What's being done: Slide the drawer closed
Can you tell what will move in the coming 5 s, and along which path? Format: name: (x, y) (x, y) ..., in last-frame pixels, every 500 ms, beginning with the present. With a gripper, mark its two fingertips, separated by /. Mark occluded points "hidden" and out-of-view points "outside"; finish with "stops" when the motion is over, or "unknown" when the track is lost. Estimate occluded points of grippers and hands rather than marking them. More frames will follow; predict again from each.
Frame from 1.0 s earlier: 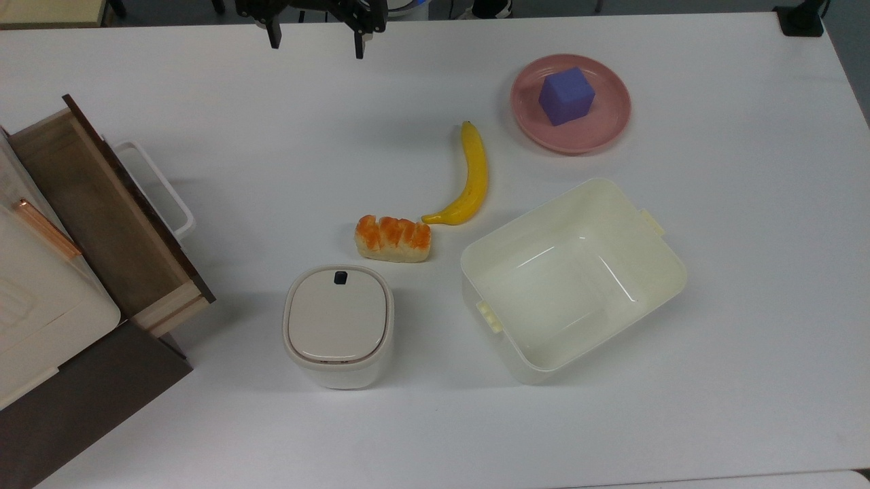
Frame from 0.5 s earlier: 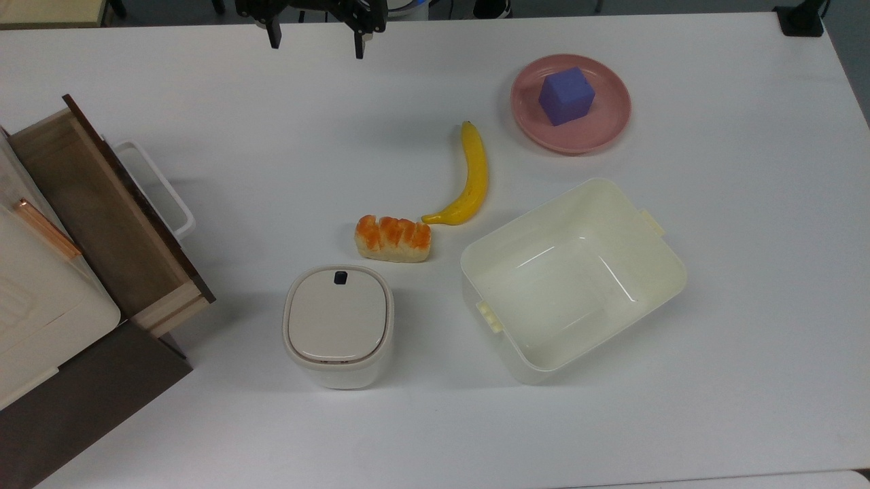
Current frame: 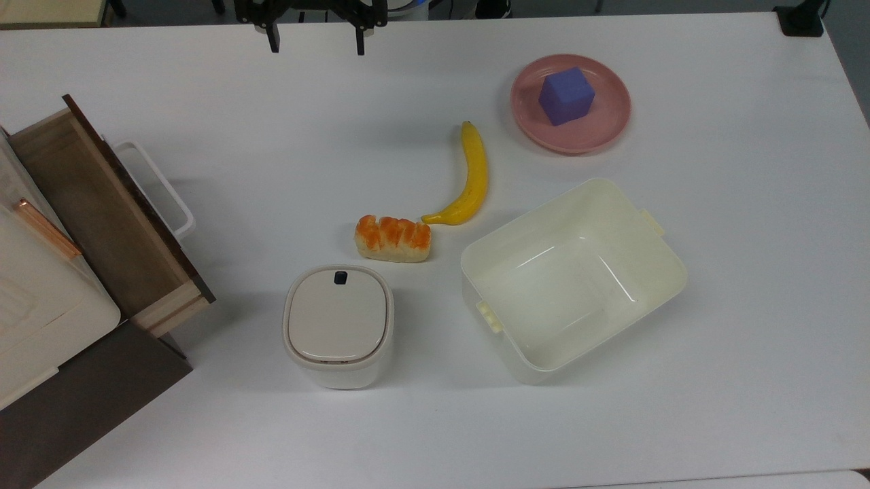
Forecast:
wooden drawer with white handle: (98, 225) (98, 225) (98, 225) (98, 225) (98, 225) (98, 225) (80, 235) (61, 247) (45, 256) (38, 259) (38, 259)
gripper: (280, 46)/(358, 49) (295, 56)/(345, 55) (321, 60)/(321, 60) (304, 85)/(305, 85) (249, 155)/(250, 155) (208, 200)/(208, 201) (167, 212)/(167, 212) (145, 218)/(145, 218) (117, 233)/(118, 233) (111, 234)/(112, 235) (127, 238)/(127, 238)

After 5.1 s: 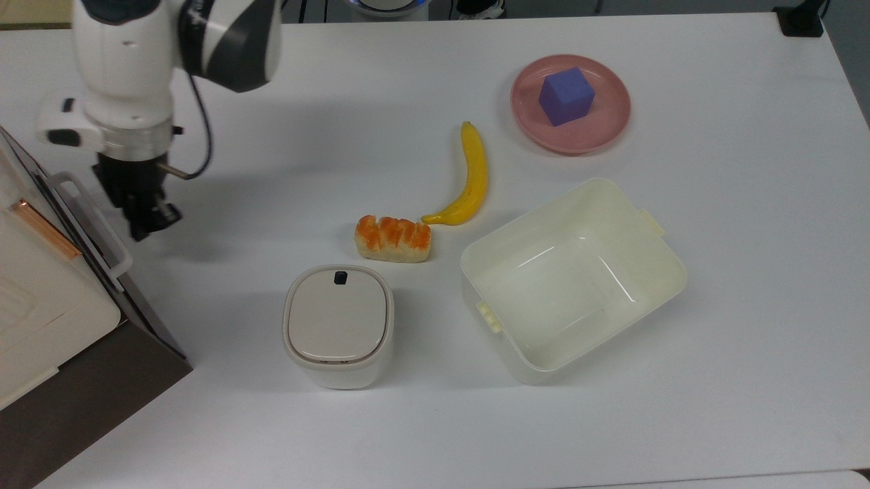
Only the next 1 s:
gripper: (140, 238)/(140, 238) (287, 176)/(291, 177) (331, 76)/(365, 81)

